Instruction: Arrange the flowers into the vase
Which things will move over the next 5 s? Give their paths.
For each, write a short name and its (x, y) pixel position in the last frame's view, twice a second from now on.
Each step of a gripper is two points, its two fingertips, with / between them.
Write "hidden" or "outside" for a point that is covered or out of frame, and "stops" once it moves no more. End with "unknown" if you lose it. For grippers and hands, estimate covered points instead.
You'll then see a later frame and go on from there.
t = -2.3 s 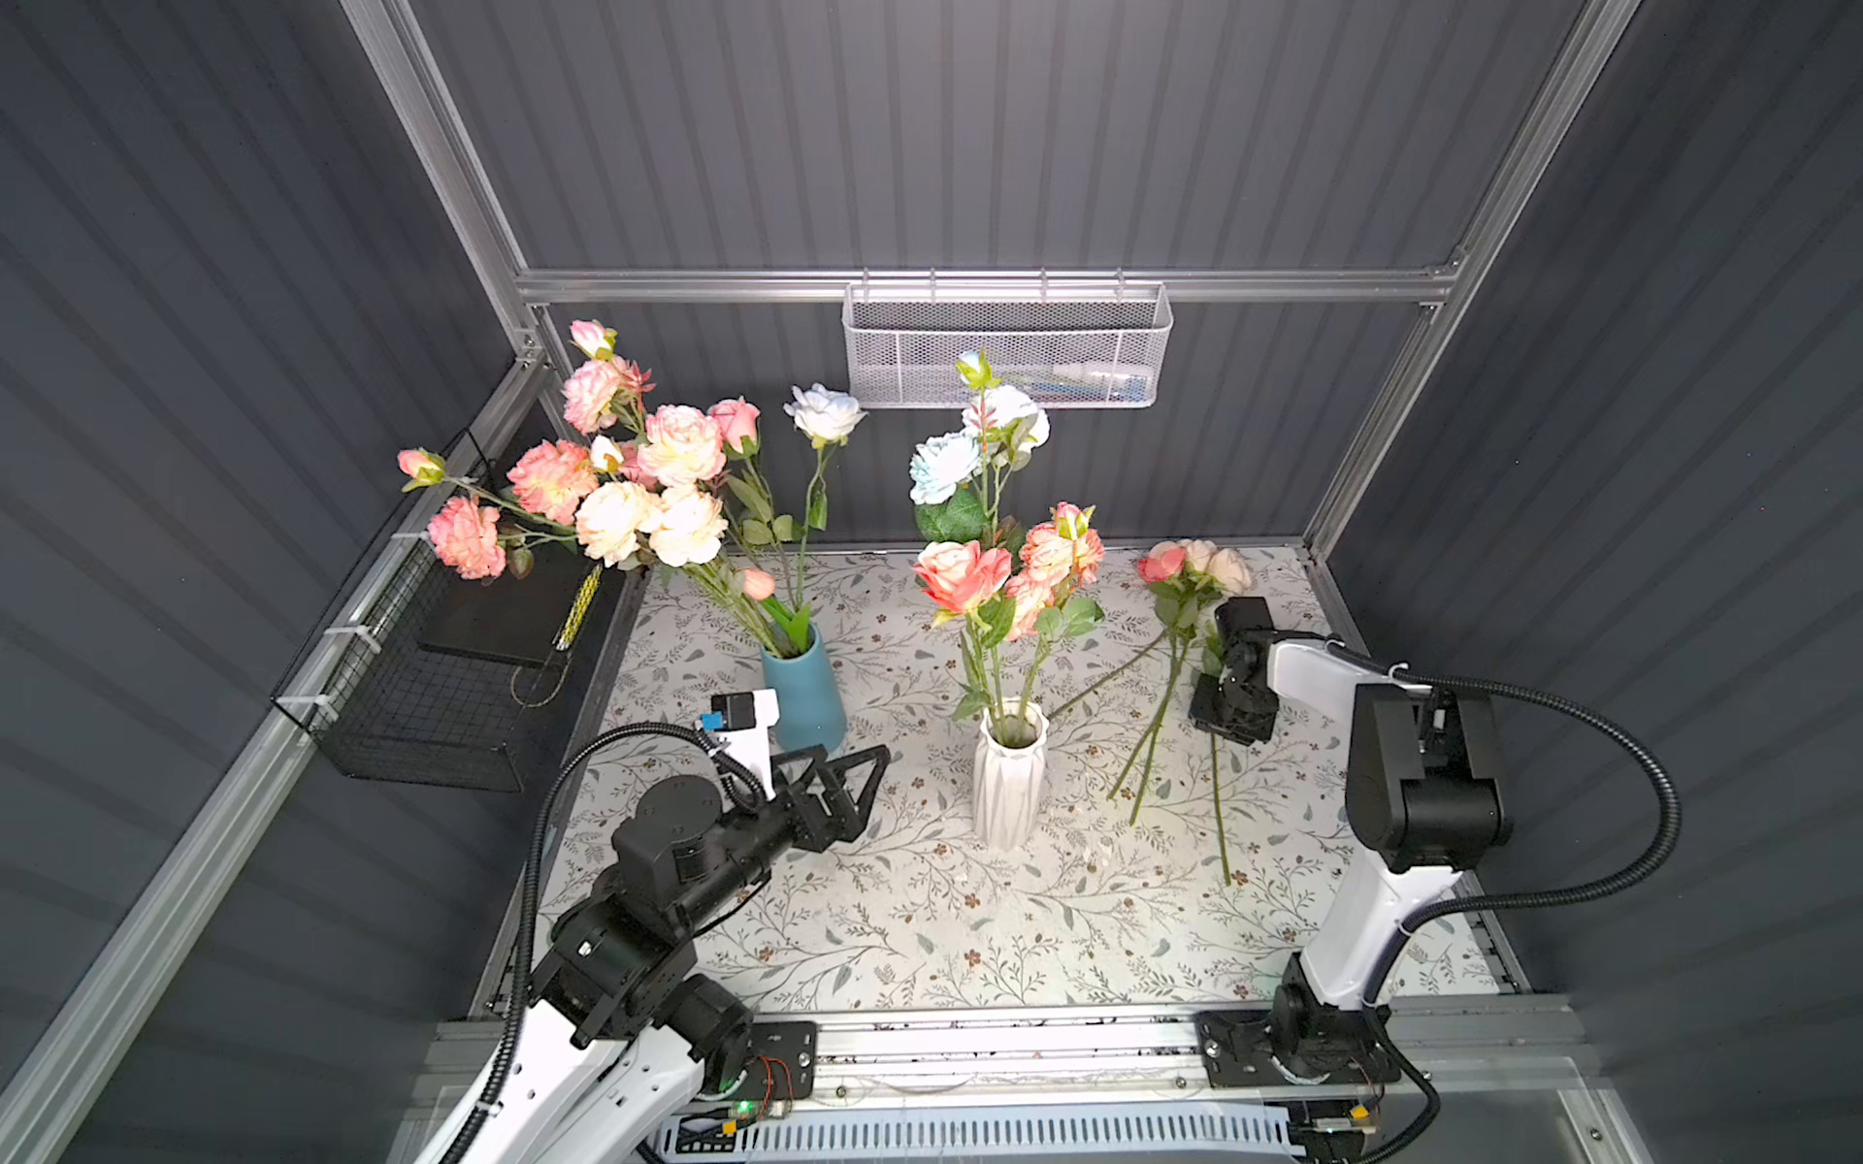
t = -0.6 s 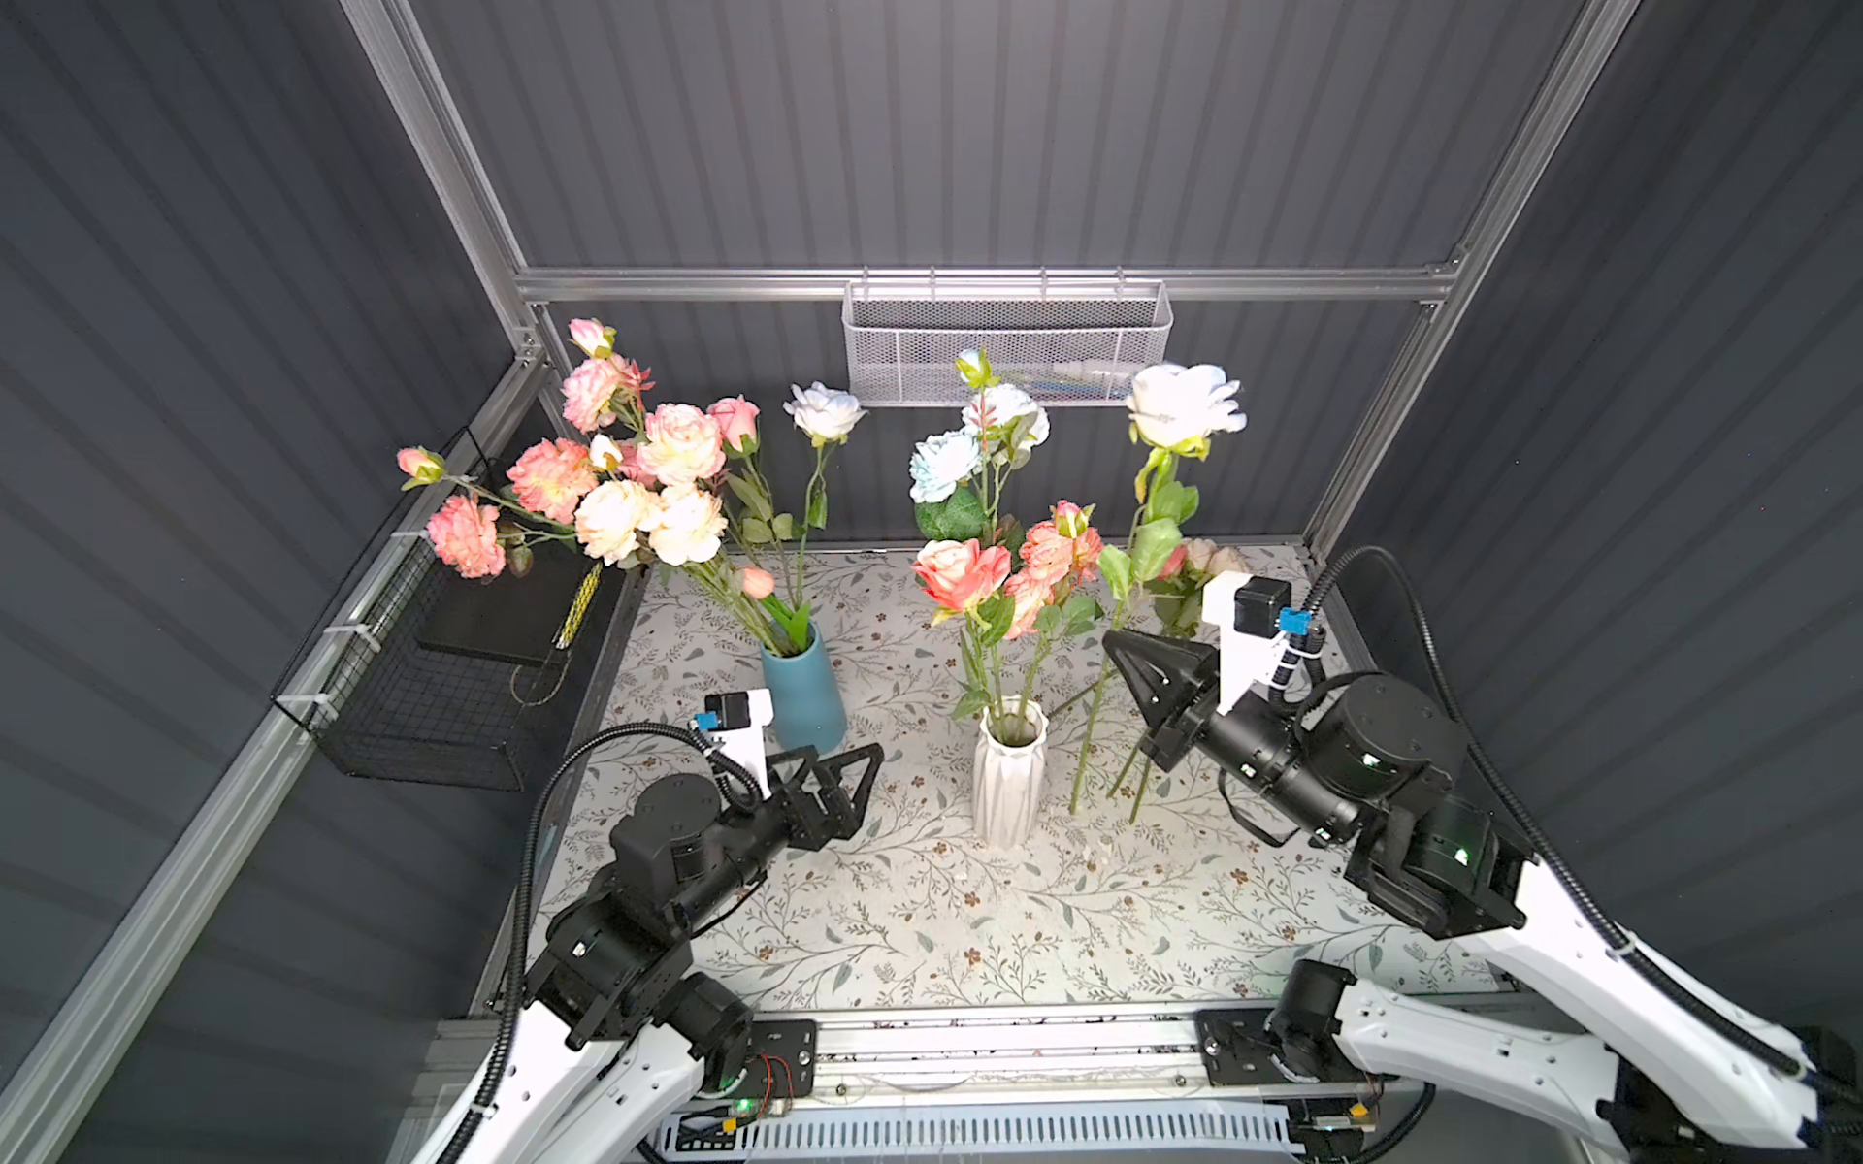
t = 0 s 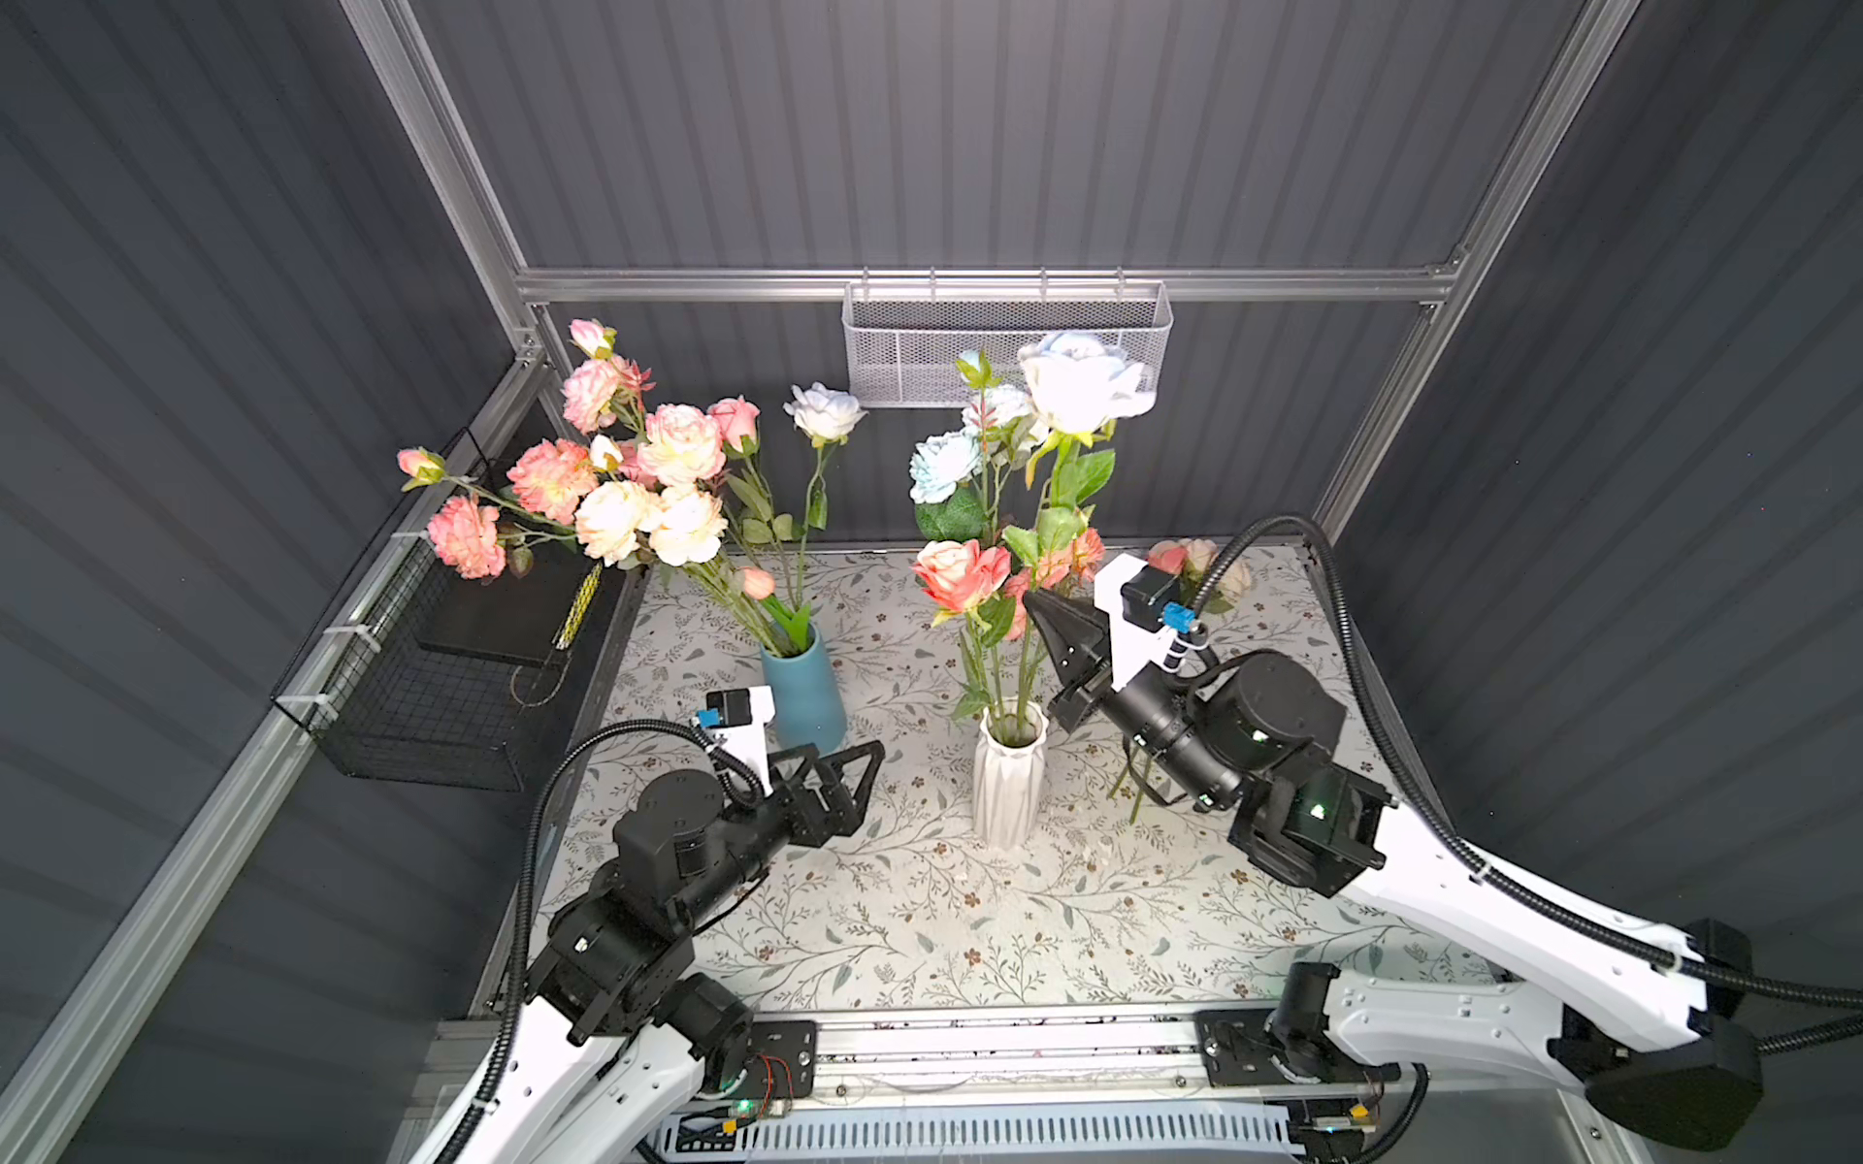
bluish-white rose: (1059, 518) (1025, 603) (1030, 658) stops
pale pink rose: (1164, 629) (1164, 629) (1164, 629) (1164, 629) (1164, 629) (1160, 629) (1148, 631) (1139, 631) (1161, 616) (1198, 605) (1159, 576)
coral rose: (975, 643) (966, 645) (952, 649) (936, 654) stops
robot's left gripper: (819, 749)/(881, 748) (820, 749)/(883, 747) (822, 748)/(884, 747) (823, 750)/(885, 749) (823, 751)/(885, 749) (823, 751)/(885, 750) (821, 751)/(884, 751) (821, 751)/(884, 751) (822, 751)/(885, 751) (825, 726)/(886, 735) (868, 693)/(912, 731)
robot's right gripper: (1026, 594)/(1029, 592) (1020, 687)/(1053, 662) (1085, 735)/(1126, 716) (1160, 721)/(1191, 732) (1151, 683)/(1173, 693) (1122, 645)/(1154, 657) (1123, 661)/(1139, 666) (1134, 667)/(1137, 668) (1149, 641)/(1151, 642) (1173, 662)/(1175, 663) (1138, 691)/(1139, 689)

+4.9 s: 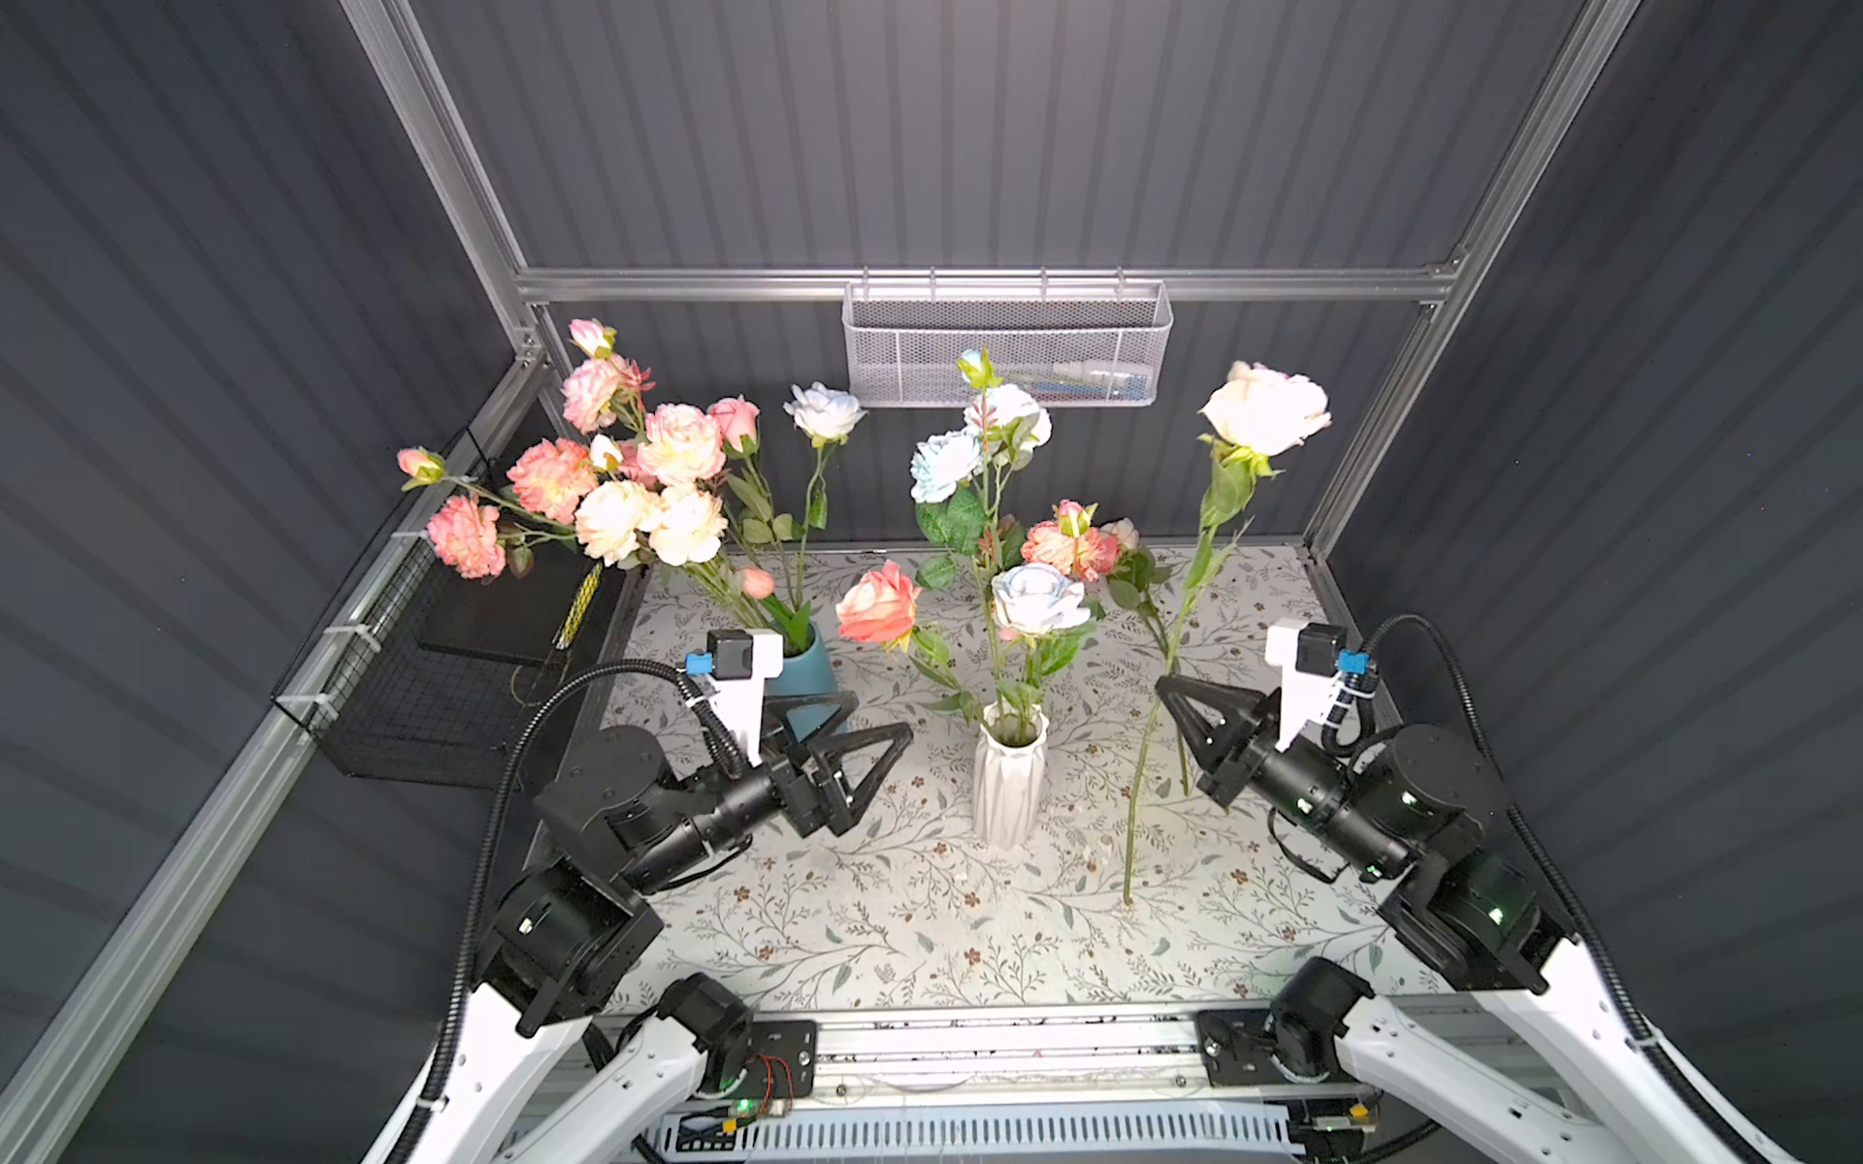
pale pink rose: (1214, 570) (940, 599) (873, 629) (888, 570) (914, 459) (952, 467) (998, 635) stops
robot's left gripper: (859, 699)/(909, 731) (899, 683)/(927, 718) (910, 697)/(917, 705) (917, 650)/(919, 653) (934, 503)/(937, 506) (960, 513)/(963, 516) (951, 531)/(1018, 586) (832, 527)/(905, 591) (794, 728)/(860, 745) (797, 782)/(861, 779) (799, 783)/(861, 780)
robot's right gripper: (1158, 681)/(1159, 679) (967, 729)/(969, 727) (917, 750)/(918, 747) (979, 755)/(1000, 715) (1145, 718)/(1169, 682) (1164, 721)/(1190, 687) (1157, 721)/(1189, 684) (1124, 719)/(1166, 695) (1133, 724)/(1173, 727) (1165, 682)/(1197, 695) (1163, 679)/(1186, 685)

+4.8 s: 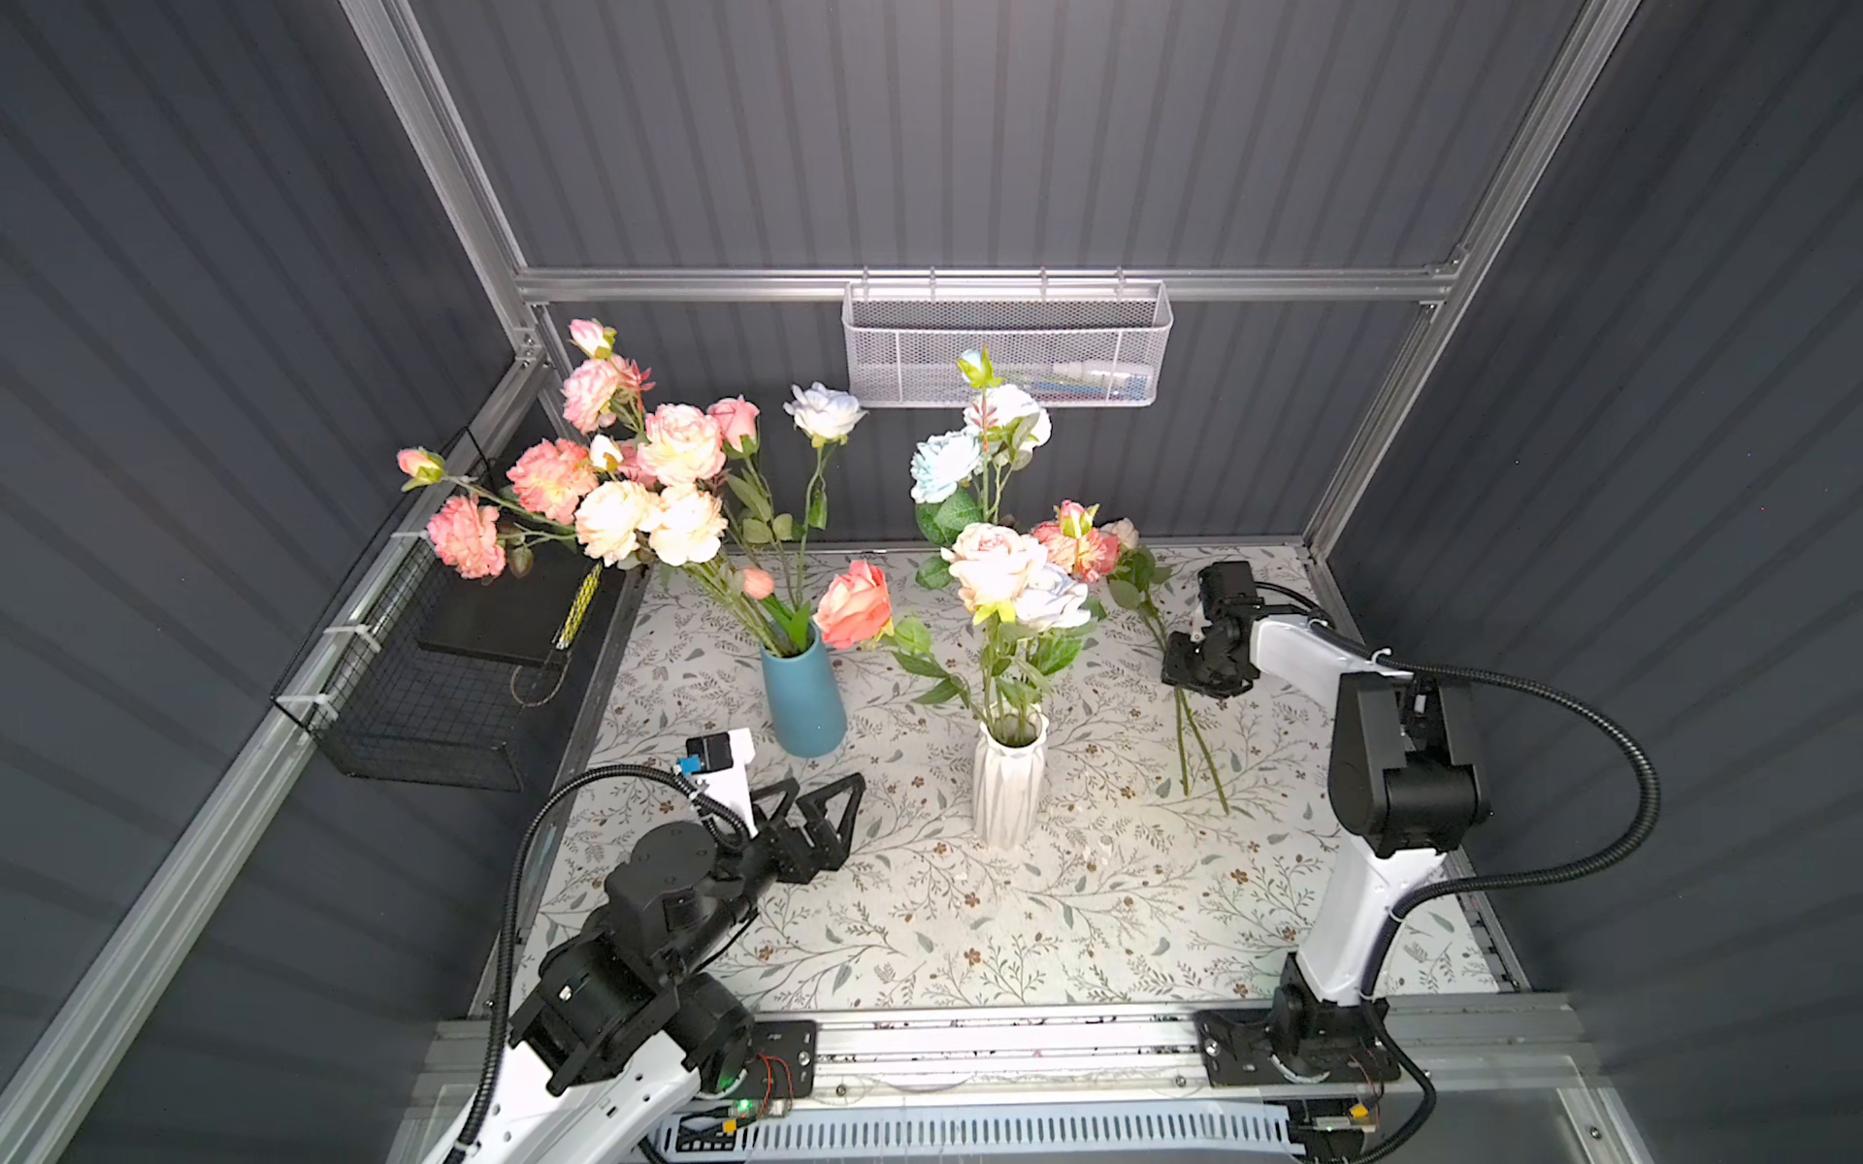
cream rose: (1156, 640) (1152, 664) (1148, 688) (1140, 711) (1138, 716) (1140, 712) (1156, 681) (1186, 612) (1173, 496) (1072, 455) (1004, 509)
peach-coral rose: (1159, 652) (1152, 677) (1145, 702) (1142, 723) stops
robot's left gripper: (799, 783)/(861, 780) (796, 785)/(858, 782) (796, 785)/(858, 782) (795, 787)/(858, 785) (793, 788)/(855, 786) (788, 791)/(850, 788) (787, 791)/(850, 789) (779, 781)/(842, 778) (766, 775)/(831, 770) stops
robot's right gripper: (1162, 676)/(1190, 684) (1166, 692)/(1171, 693) (1164, 735)/(1167, 736) (1142, 756)/(1164, 762) (1144, 702)/(1161, 707) (1147, 714)/(1154, 716) (1159, 692)/(1162, 693) (1200, 644)/(1203, 645) (1172, 596)/(1175, 594) (1056, 553)/(1059, 551) (1035, 573)/(1038, 571)

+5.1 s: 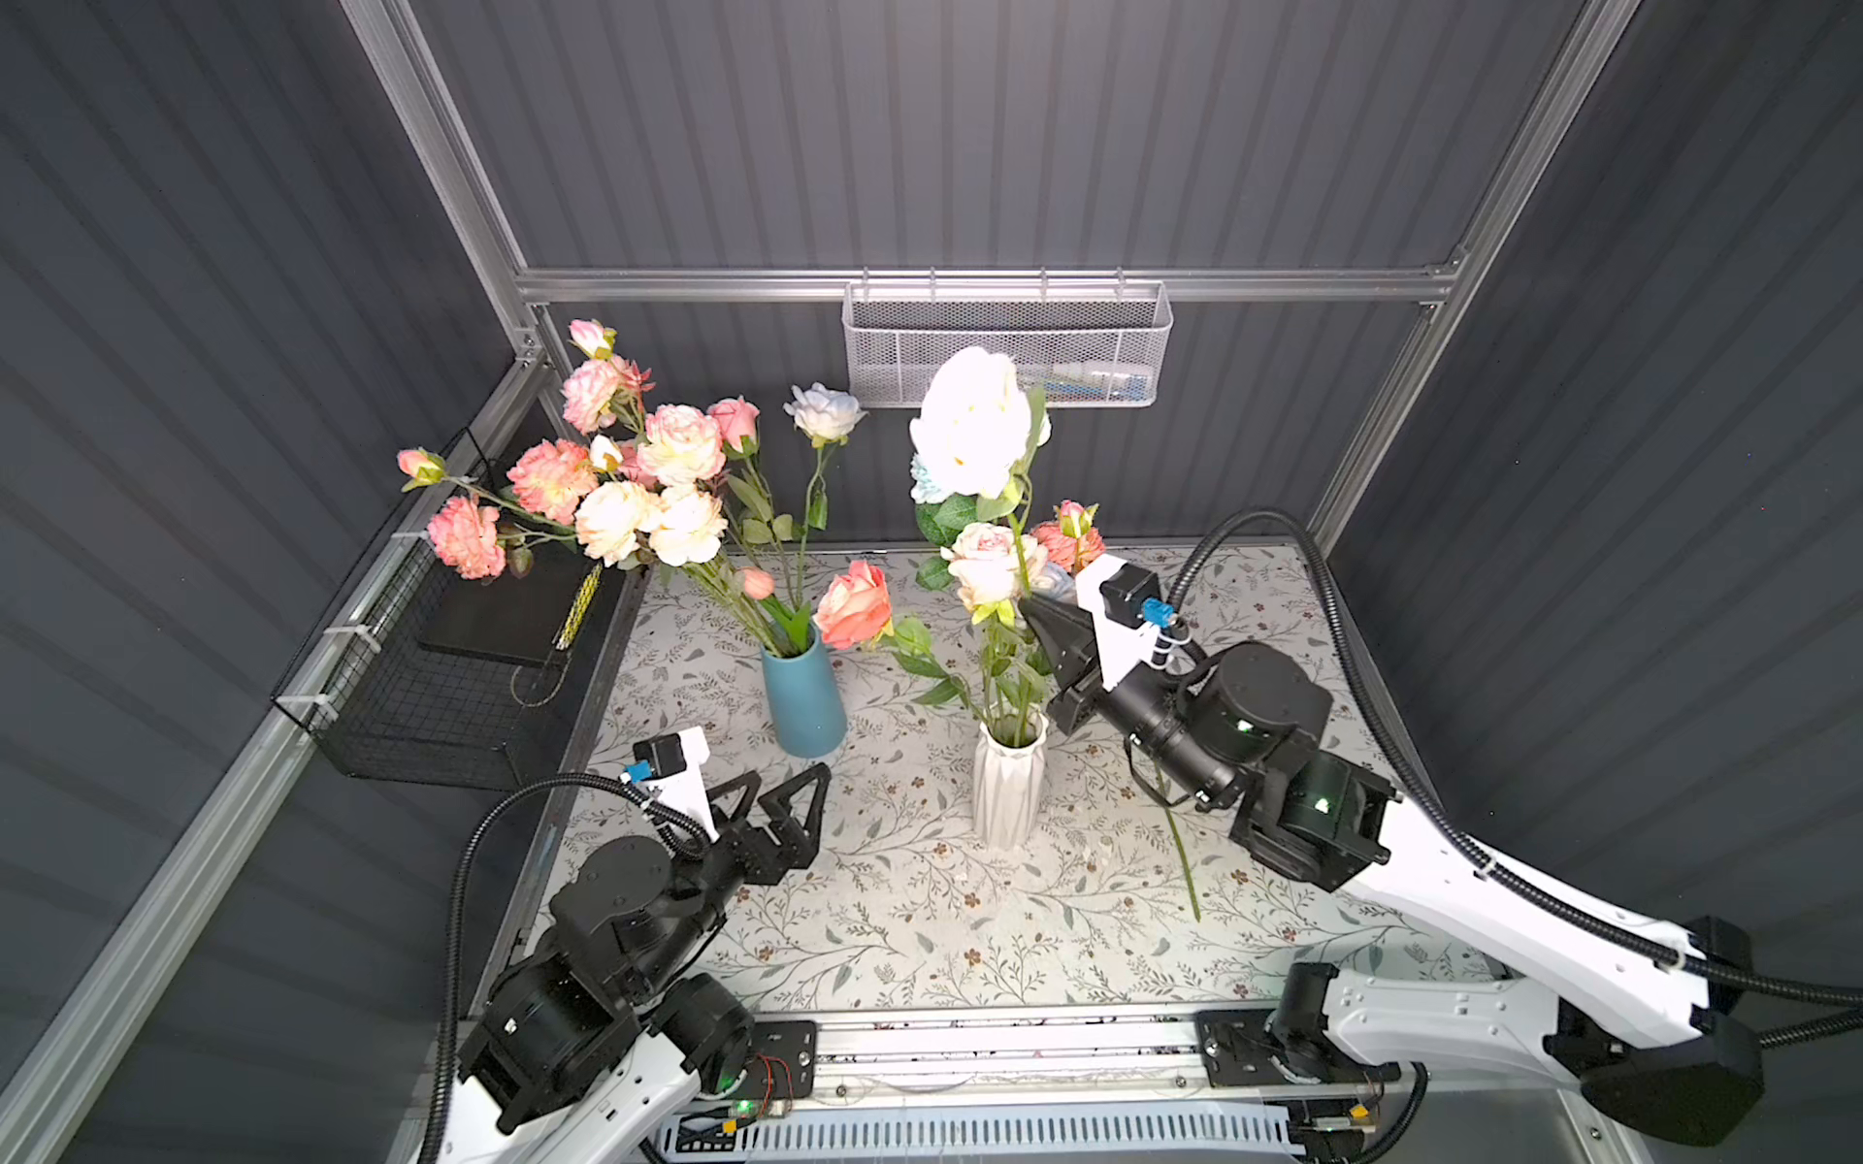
cream rose: (993, 524) (1016, 637) (1057, 687) stops
peach-coral rose: (1141, 727) (1141, 727) (1141, 727) (1141, 727) (1140, 727) (1134, 723) (1148, 709) (1178, 663) (1192, 614) (1225, 553) (1258, 487)
robot's right gripper: (1022, 601)/(1025, 598) (1019, 715)/(1057, 690) (1072, 762)/(1113, 745) (1131, 746)/(1163, 751) (1119, 715)/(1146, 718) (1135, 716)/(1138, 716) (1155, 705)/(1157, 705) (1176, 679)/(1178, 679) (1171, 661)/(1174, 661) (1183, 619)/(1186, 618) (1179, 581)/(1181, 580)

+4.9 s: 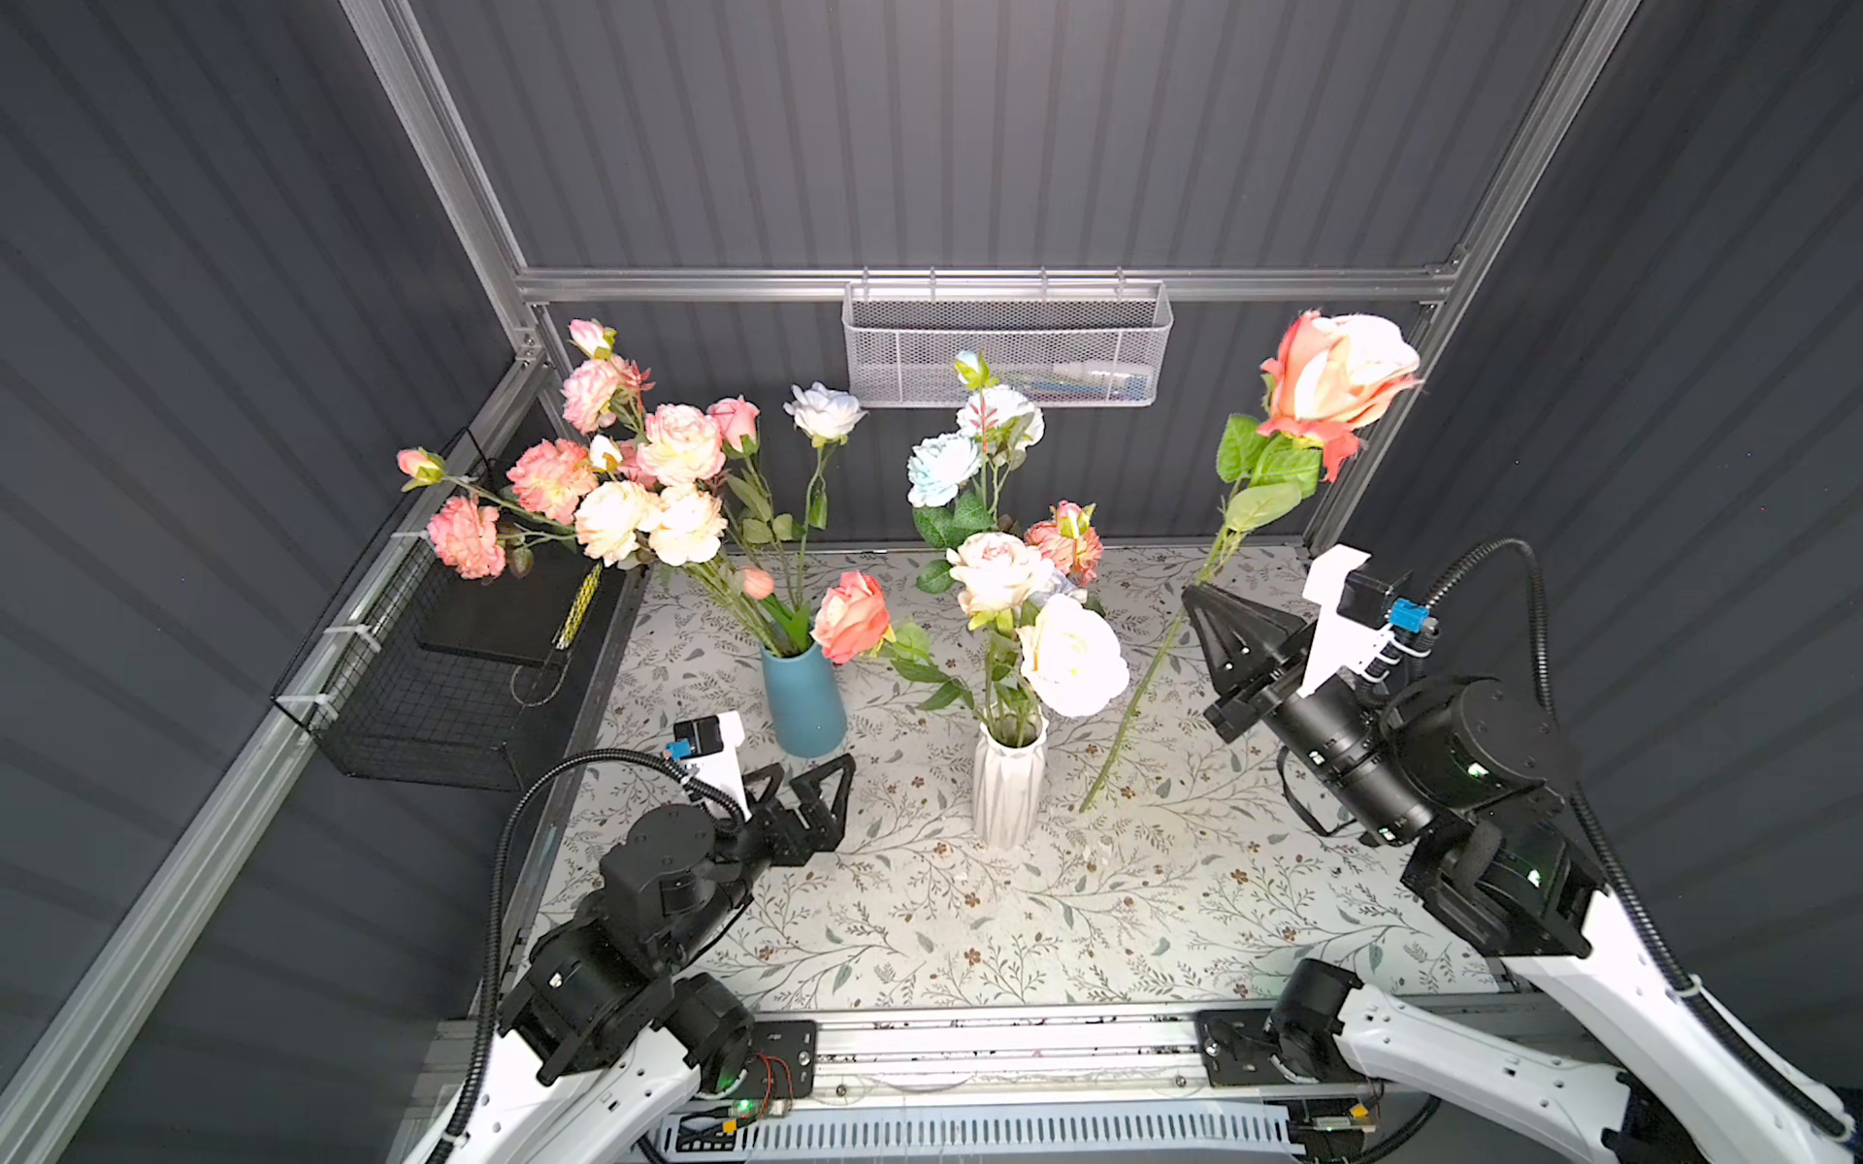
cream rose: (1059, 687) (1059, 687) (1055, 689) (1060, 690) (1065, 690) (1097, 690) (1118, 683) stops
peach-coral rose: (1263, 501) (1243, 450) (1156, 492) (1097, 559) (1086, 604) (1086, 635) (1075, 659) stops
robot's left gripper: (784, 768)/(852, 761) (789, 767)/(857, 760) (790, 766)/(858, 760) (791, 767)/(859, 760) (794, 767)/(861, 762) (798, 765)/(865, 760) (801, 766)/(867, 761) (804, 770)/(871, 763) (780, 789)/(845, 768) (738, 839)/(802, 796) (665, 805)/(735, 754)
robot's right gripper: (1185, 589)/(1187, 587) (1151, 545)/(1153, 543) (1100, 555)/(1103, 553) (1064, 630)/(1067, 628) (1057, 675)/(1060, 673) (1048, 701)/(1050, 699) (1038, 730)/(1067, 711) (1059, 753)/(1102, 725) (1086, 787)/(1137, 756) (1099, 791)/(1152, 758) (1117, 785)/(1181, 753)

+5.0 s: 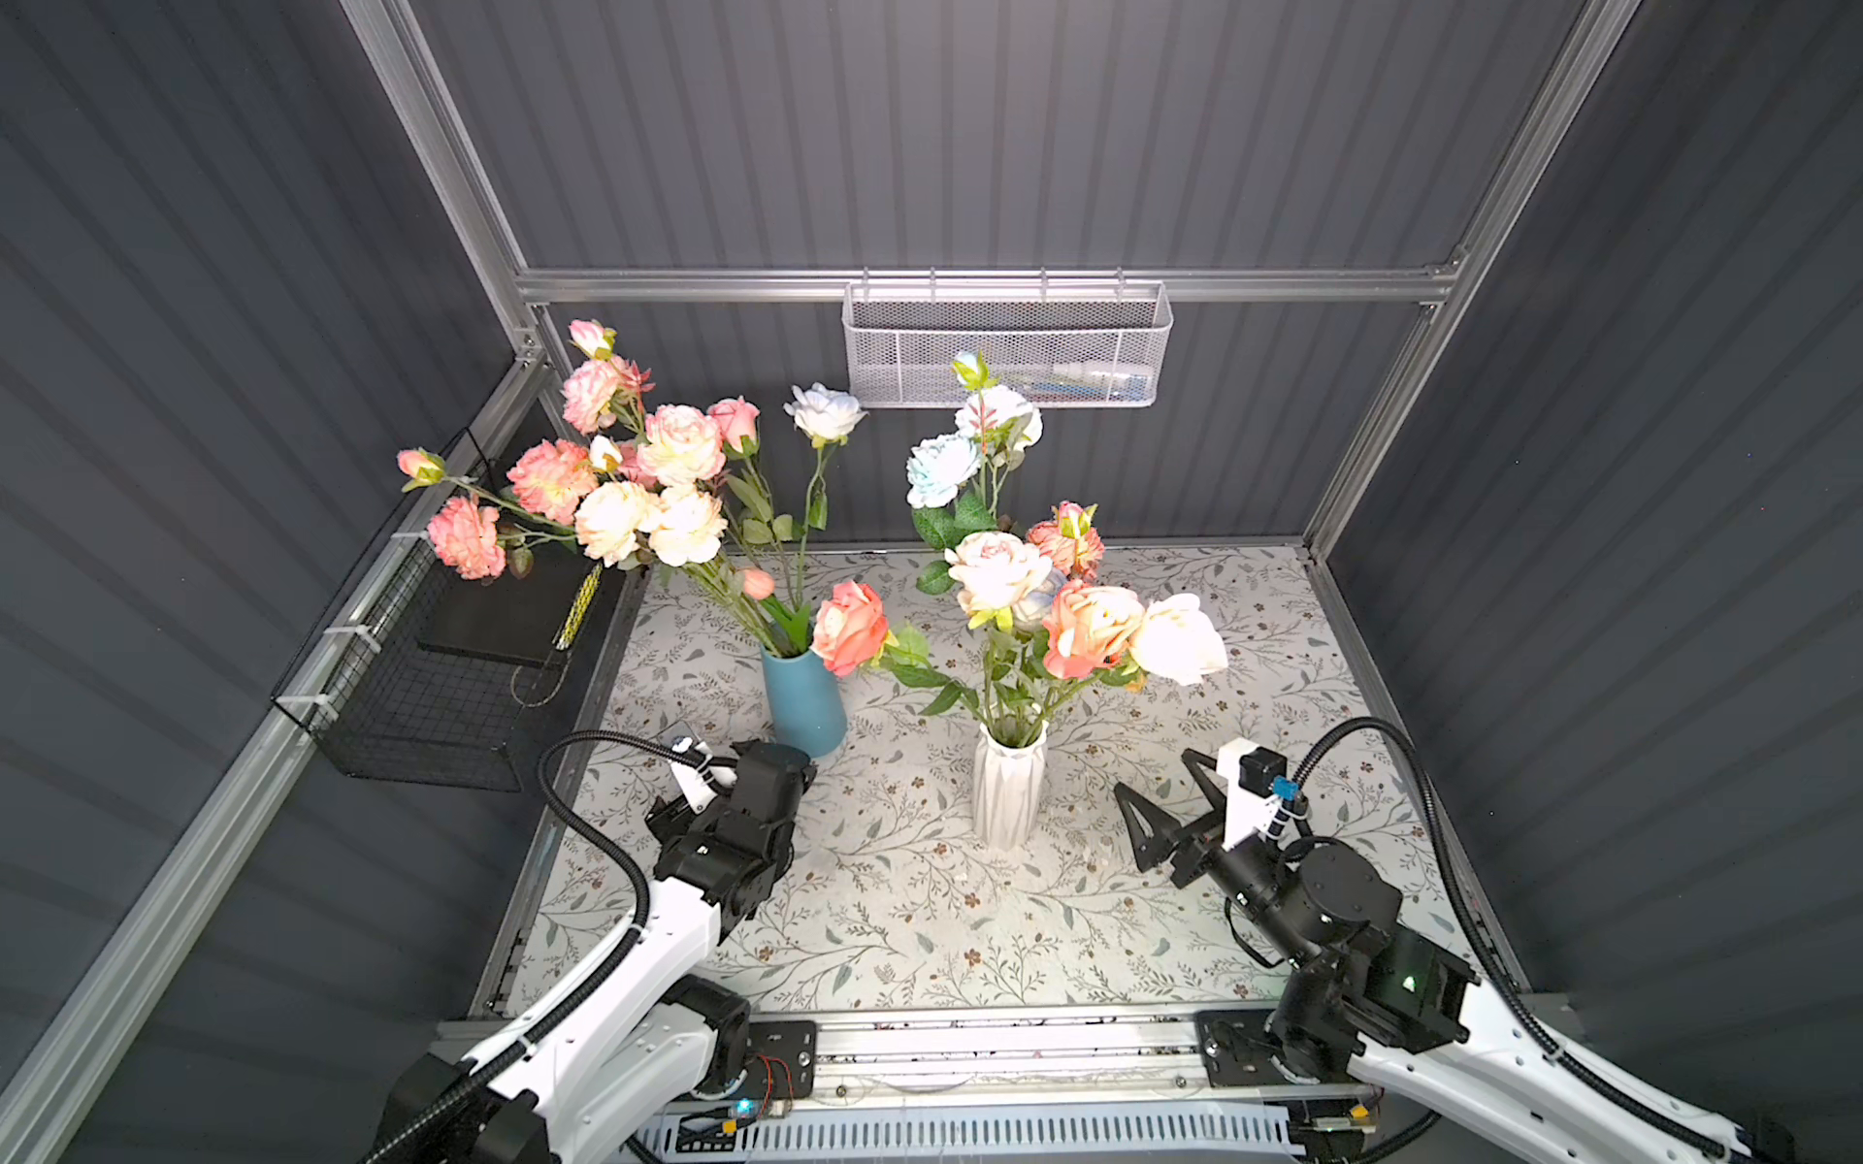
robot's left gripper: (663, 798)/(734, 748) (680, 769)/(754, 746) (663, 730)/(735, 705) (691, 729)/(761, 711) stops
robot's right gripper: (1118, 784)/(1181, 752) (1127, 781)/(1191, 748) (1120, 782)/(1186, 750) (1121, 781)/(1187, 750) (1135, 755)/(1209, 742) (1207, 693)/(1285, 707) stops

